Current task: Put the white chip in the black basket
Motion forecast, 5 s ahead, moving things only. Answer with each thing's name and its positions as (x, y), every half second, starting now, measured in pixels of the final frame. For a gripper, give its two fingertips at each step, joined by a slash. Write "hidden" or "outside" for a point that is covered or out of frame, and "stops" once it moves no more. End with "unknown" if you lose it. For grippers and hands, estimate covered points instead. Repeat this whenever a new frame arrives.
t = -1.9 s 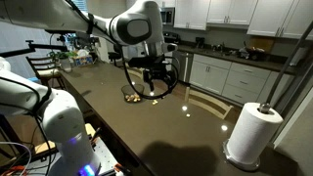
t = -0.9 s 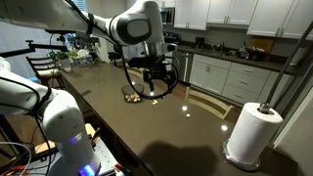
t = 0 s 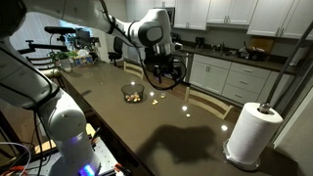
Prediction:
gripper: (176, 85)/(161, 84) (182, 85)/(169, 83) (190, 89)/(178, 86) (193, 96)/(181, 91) (194, 101)/(183, 96) (195, 106)/(185, 100) (194, 113)/(185, 106) (195, 116)/(185, 109) (194, 117)/(185, 111) (191, 117)/(187, 113) (190, 118)/(186, 115)

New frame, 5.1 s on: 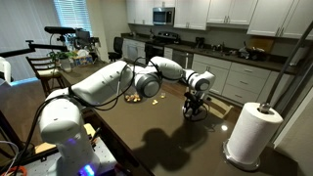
small white chip: (188, 115) (188, 116) (187, 115) (186, 113) (184, 104) (177, 95) (165, 87) (154, 87) (148, 87) (142, 87) (137, 86)
gripper: (190, 118)/(186, 114) (188, 118)/(187, 116) (188, 116)/(187, 116) (187, 113)/(187, 112) (185, 105)/(185, 105) (177, 95)/(177, 95) (166, 88)/(166, 88) (155, 88)/(154, 88) (147, 89)/(147, 89) (143, 87)/(142, 87) (137, 86)/(137, 86)

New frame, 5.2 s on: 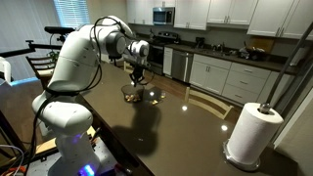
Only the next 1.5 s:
small white chip: (135, 86) (134, 86) (134, 90) (134, 97)
gripper: (135, 87)/(135, 87) (134, 87)/(134, 87) (135, 86)/(133, 86) (136, 84)/(129, 84)

